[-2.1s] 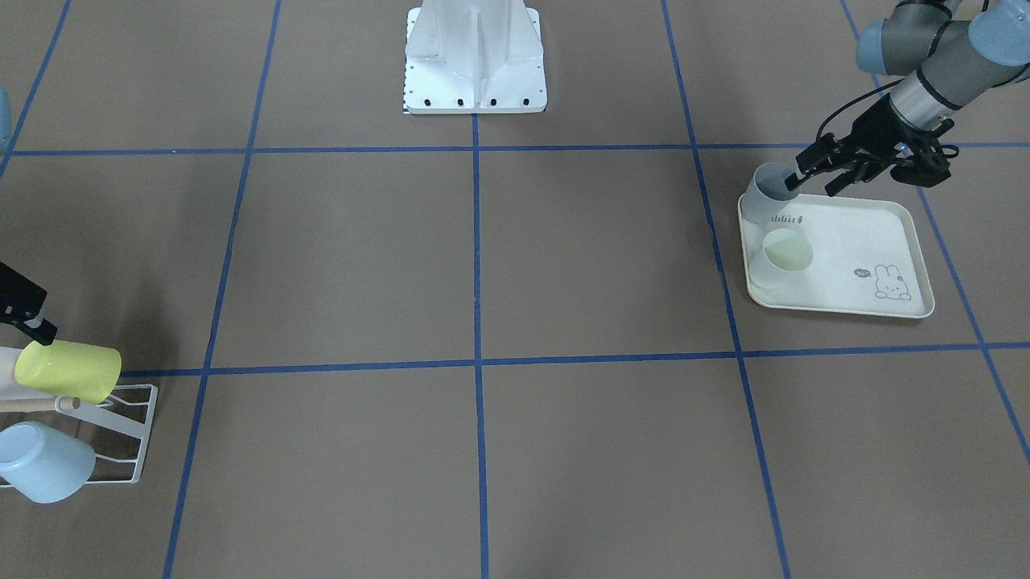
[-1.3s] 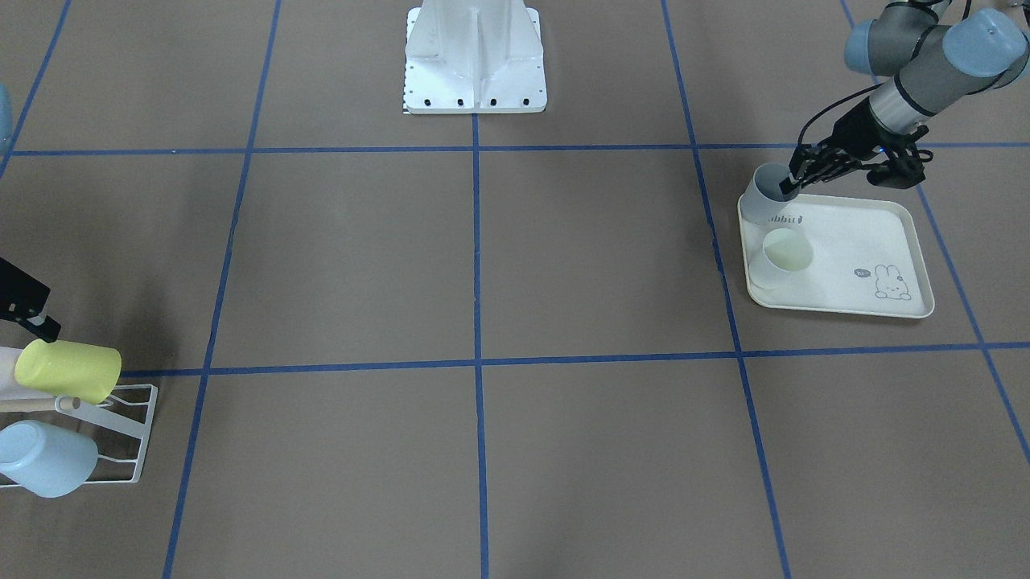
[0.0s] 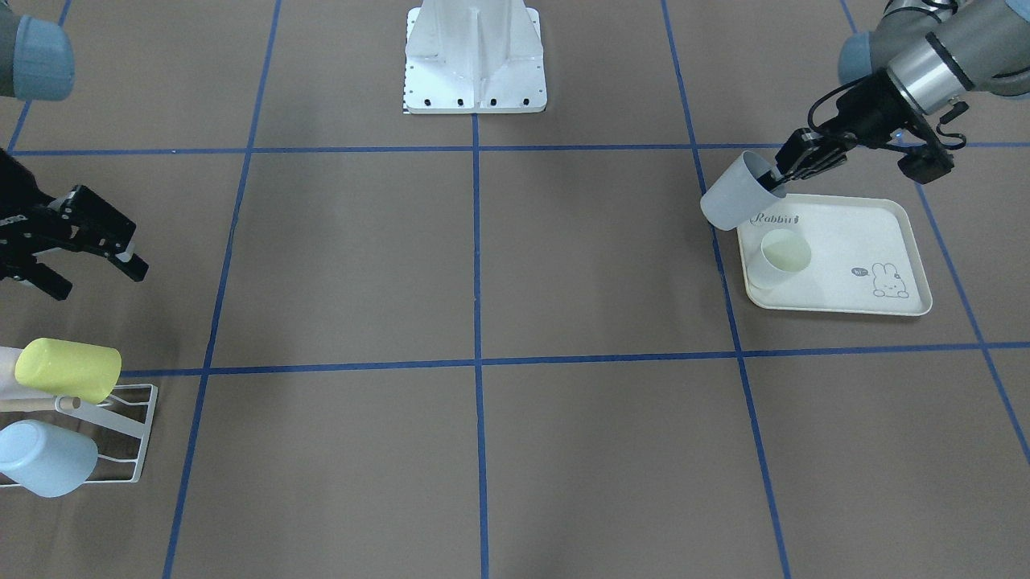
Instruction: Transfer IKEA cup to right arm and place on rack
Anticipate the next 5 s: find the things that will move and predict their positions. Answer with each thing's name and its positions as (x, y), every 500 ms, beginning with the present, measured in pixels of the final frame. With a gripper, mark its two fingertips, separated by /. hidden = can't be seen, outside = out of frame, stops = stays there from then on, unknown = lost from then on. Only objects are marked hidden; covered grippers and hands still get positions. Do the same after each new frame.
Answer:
grey cup: (740, 191) (645, 177) (550, 162) (486, 135) (458, 95) (447, 70) (436, 46) (430, 34) stops
robot's left gripper: (761, 192)/(761, 192) (623, 186)/(622, 186) (520, 154)/(519, 154) (474, 118)/(474, 117) (469, 101)/(469, 100) (455, 64)/(455, 63) (439, 49)/(439, 48) (437, 46)/(437, 45) (435, 44)/(436, 43) (436, 54)/(438, 50) (454, 79)/(473, 48)
robot's right gripper: (135, 279)/(63, 297) (223, 221)/(172, 244) (290, 144)/(258, 181) (343, 79)/(321, 134) (388, 30)/(379, 95) (397, 21)/(394, 87) (404, 13)/(402, 80) (405, 9)/(405, 74) (409, 14)/(408, 72) stops

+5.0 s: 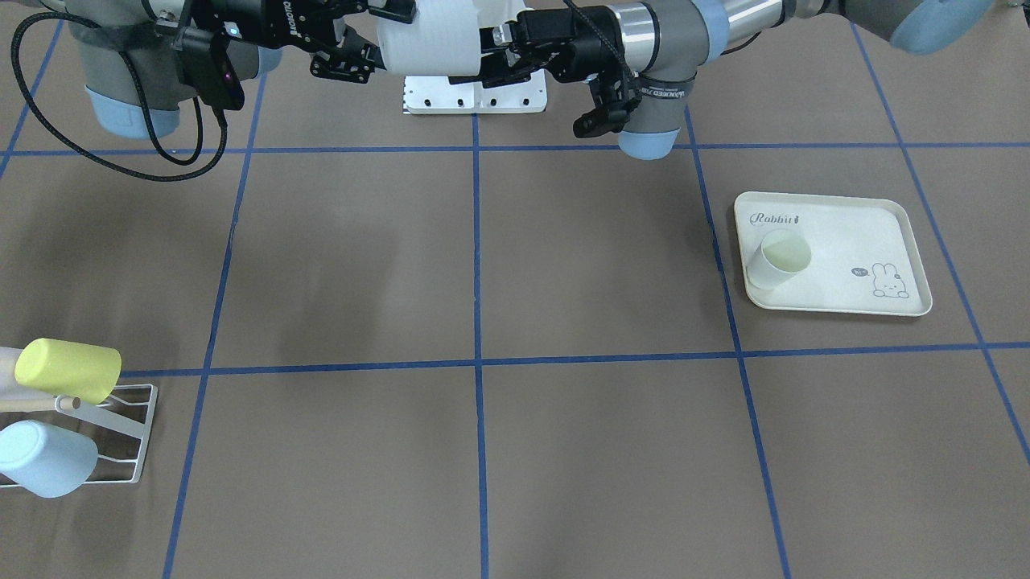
grey cup: (428, 34) (310, 157) (192, 281) (130, 346) hidden hidden hidden hidden hidden hidden hidden
robot's left gripper: (458, 82)/(478, 51) (521, 135)/(544, 106) (575, 190)/(594, 165) (584, 210)/(593, 182) (606, 236)/(601, 206) (647, 248)/(633, 216) stops
robot's right gripper: (409, 21)/(410, 69) (341, 105)/(343, 149) (187, 277)/(173, 310) (13, 376)/outside outside outside outside outside outside outside outside

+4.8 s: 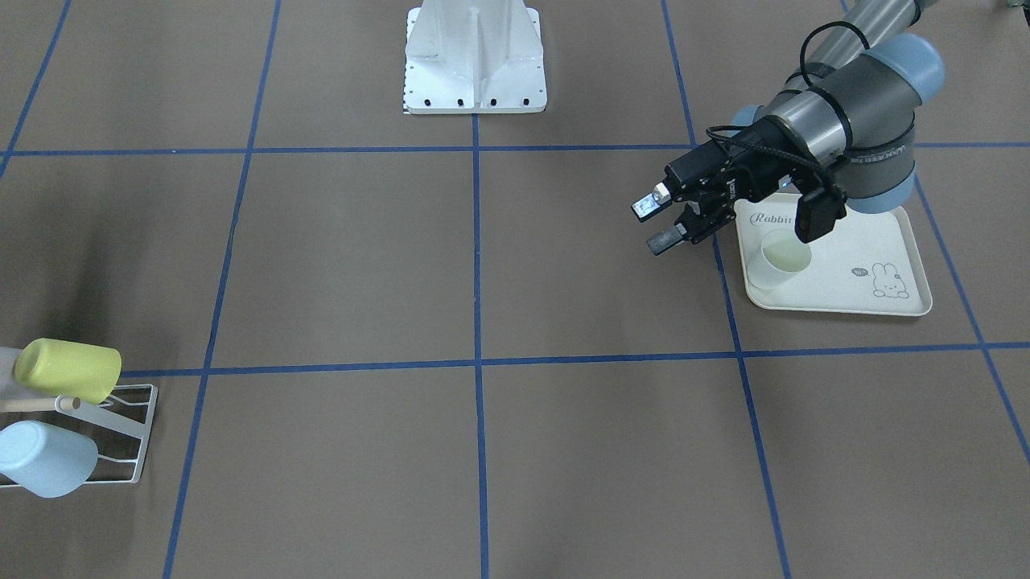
cream white cup: (781, 259) (781, 259) (781, 259) (781, 259) (781, 259) (781, 259) (780, 257) (779, 255) (777, 253) (707, 231) (628, 205)
robot's left gripper: (649, 249)/(635, 216) (652, 248)/(638, 216) (734, 265)/(717, 237) (850, 299)/(814, 277) (887, 297)/(835, 284) (868, 265)/(816, 259) (838, 260)/(787, 255) (817, 267)/(783, 265) (799, 257)/(797, 257) (787, 225)/(786, 225) (643, 210)/(641, 210)
robot's right gripper: outside outside outside outside outside outside outside outside outside (0, 344)/outside (109, 254)/(64, 266)

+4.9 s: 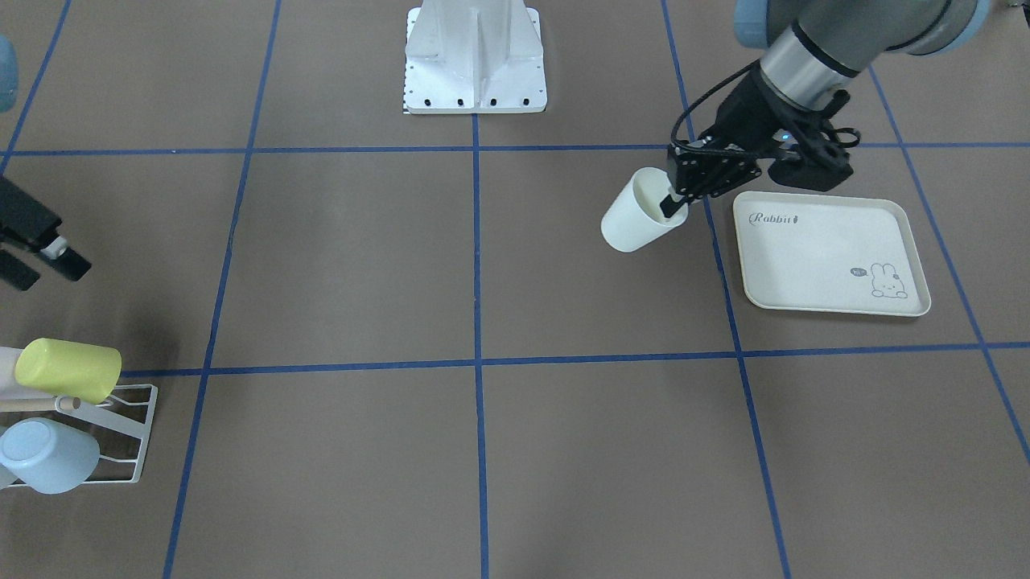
cream white cup: (642, 211) (572, 182) (504, 151) (483, 91) (474, 61) (466, 32) (459, 35) (452, 39) stops
robot's left gripper: (674, 214)/(672, 214) (565, 187)/(564, 187) (507, 137)/(507, 136) (499, 83)/(499, 82) (486, 55)/(487, 54) (469, 44)/(470, 43) (462, 44)/(462, 43) (457, 52)/(458, 51) stops
robot's right gripper: (77, 278)/(28, 288) (192, 168)/(164, 198) (283, 74)/(267, 131) (365, 2)/(364, 76) outside/(402, 63) outside/(415, 55) outside/(420, 58) outside/(426, 60) (430, 10)/(427, 71) stops

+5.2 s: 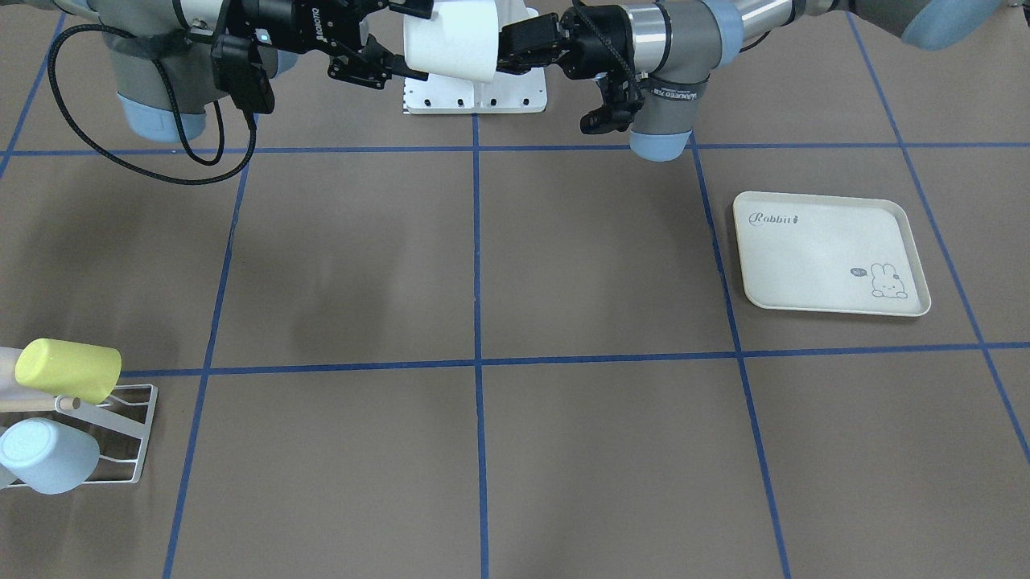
cream white cup: (451, 39) (409, 59) (367, 79) (333, 95) hidden hidden hidden hidden hidden hidden hidden
robot's left gripper: (456, 53)/(457, 52) (455, 55)/(459, 48) (482, 81)/(499, 51) (540, 150)/(555, 117) (672, 252)/(658, 223) (858, 319)/(817, 296) outside/(989, 319) outside outside outside outside
robot's right gripper: (431, 12)/(428, 71) (436, 19)/(433, 65) (418, 18)/(416, 66) (278, 94)/(277, 139) (114, 212)/(93, 246) outside outside outside outside outside outside

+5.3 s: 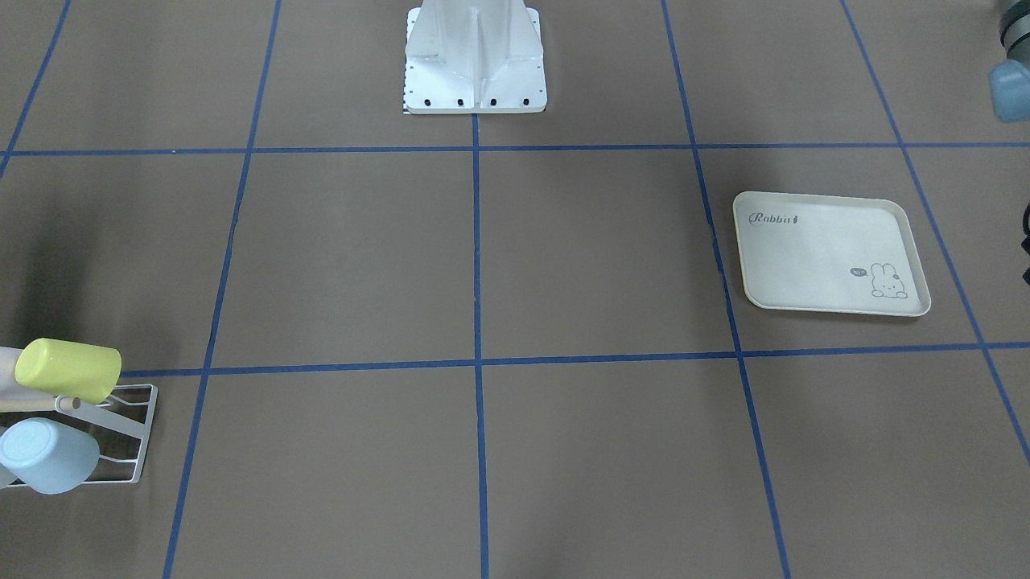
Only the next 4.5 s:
robot's left gripper: outside outside/(1028, 281) outside/(1010, 271) outside/(1009, 251) outside/(1020, 235) outside/(1028, 215) outside outside outside/(1027, 200) outside/(1018, 174)

